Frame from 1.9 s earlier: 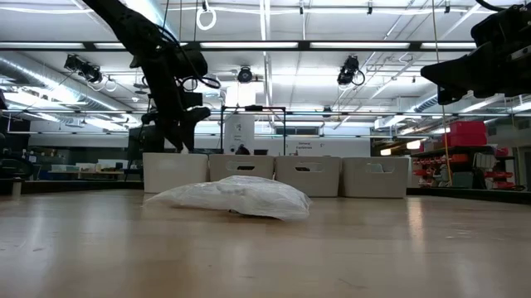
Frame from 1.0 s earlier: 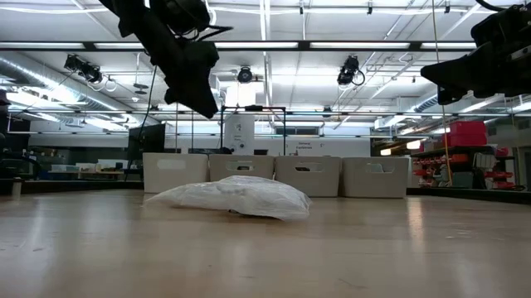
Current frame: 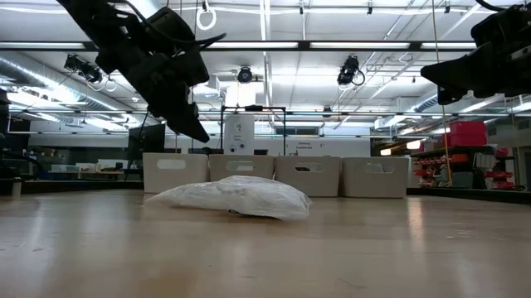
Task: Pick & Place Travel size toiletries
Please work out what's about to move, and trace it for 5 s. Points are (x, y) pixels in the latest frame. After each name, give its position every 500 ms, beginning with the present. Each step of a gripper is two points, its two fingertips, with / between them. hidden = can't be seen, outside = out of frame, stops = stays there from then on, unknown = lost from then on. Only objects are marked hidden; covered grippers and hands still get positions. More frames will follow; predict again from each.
small clear bag of white toiletries: (197, 197) (197, 197) (197, 197) (197, 197) (197, 197) (197, 197) (197, 197) (198, 197) (199, 190) (199, 175) (200, 160)
robot's left gripper: (209, 138)/(205, 132) (208, 152)/(200, 144) (210, 179)/(202, 171) (207, 191)/(200, 181) (200, 203)/(190, 189) (195, 201)/(188, 191) (192, 198)/(190, 195) (193, 196)/(193, 195) (203, 189)/(203, 188) (202, 151)/(202, 150) (199, 132)/(199, 132)

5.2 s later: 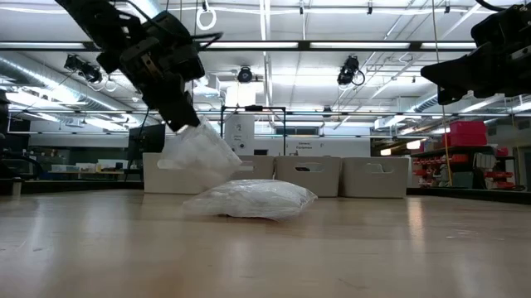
small clear bag of white toiletries: (200, 154) (223, 117) (233, 102) (208, 117) (192, 127) (191, 128) (201, 120) (218, 105) (227, 114) (235, 129) (236, 132)
robot's left gripper: (199, 123)/(199, 122) (217, 88)/(217, 88) (224, 78)/(224, 78) (205, 97)/(205, 96) (190, 104)/(191, 104) (187, 106)/(187, 106) (193, 103)/(194, 103) (213, 87)/(214, 86) (224, 72)/(224, 72) (235, 105)/(235, 105) (235, 110)/(235, 110)

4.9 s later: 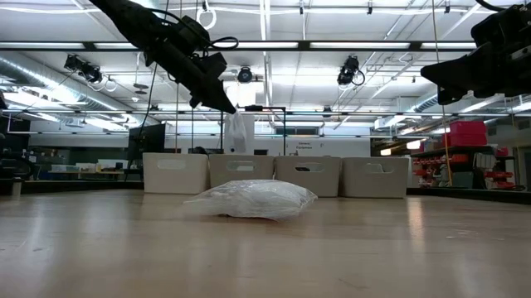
small clear bag of white toiletries: (236, 132) (237, 148) (239, 172) stops
robot's left gripper: (235, 110)/(236, 110) (234, 111)/(236, 110) (232, 113)/(237, 108) (246, 101)/(248, 93) (262, 86)/(261, 77) (267, 69)/(264, 56) (258, 81)/(253, 66) (248, 124)/(241, 114) (241, 148)/(233, 142) (243, 168)/(234, 161) (246, 189)/(237, 178)

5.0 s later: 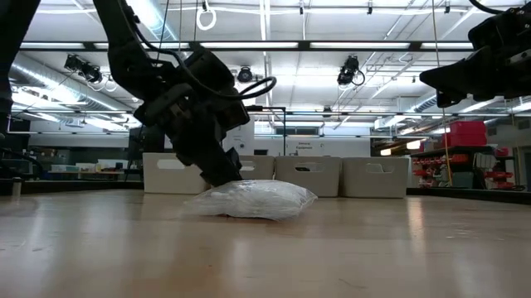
large clear bag of white toiletries: (253, 199) (253, 200) (253, 201) (253, 201) (253, 200) (259, 193) (274, 173) (284, 142) (285, 110) (277, 112) (261, 123)
robot's left gripper: (246, 189)/(237, 178) (243, 197)/(235, 182) (242, 194)/(233, 177) (241, 190)/(237, 183) (240, 188)/(240, 187) (241, 188)/(241, 187) (257, 140)/(257, 139) (265, 93)/(265, 93) (275, 68)/(275, 68) (273, 77)/(273, 76) (257, 96)/(257, 96)

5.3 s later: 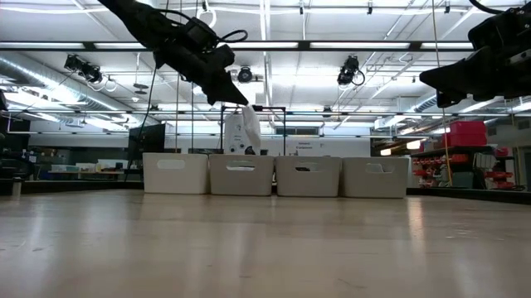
large clear bag of white toiletries: (251, 129) (244, 132) (248, 138) (254, 146) (252, 157) (246, 169) (243, 172) stops
robot's left gripper: (248, 101)/(248, 101) (240, 103)/(240, 103) (244, 110)/(244, 110) (253, 122)/(253, 121) (250, 129)/(250, 129) (243, 137)/(247, 134) (244, 131)/(249, 126) (252, 99)/(254, 94) (270, 88)/(271, 84) (248, 115)/(248, 115) (197, 119)/(197, 119)

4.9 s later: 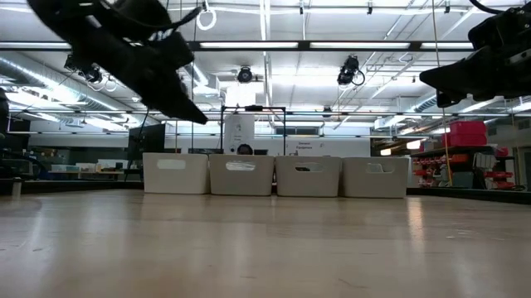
robot's left gripper: (208, 120)/(208, 119) (160, 119)/(159, 119) (136, 116)/(136, 116) (131, 85)/(130, 85) (129, 65)/(127, 64) stops

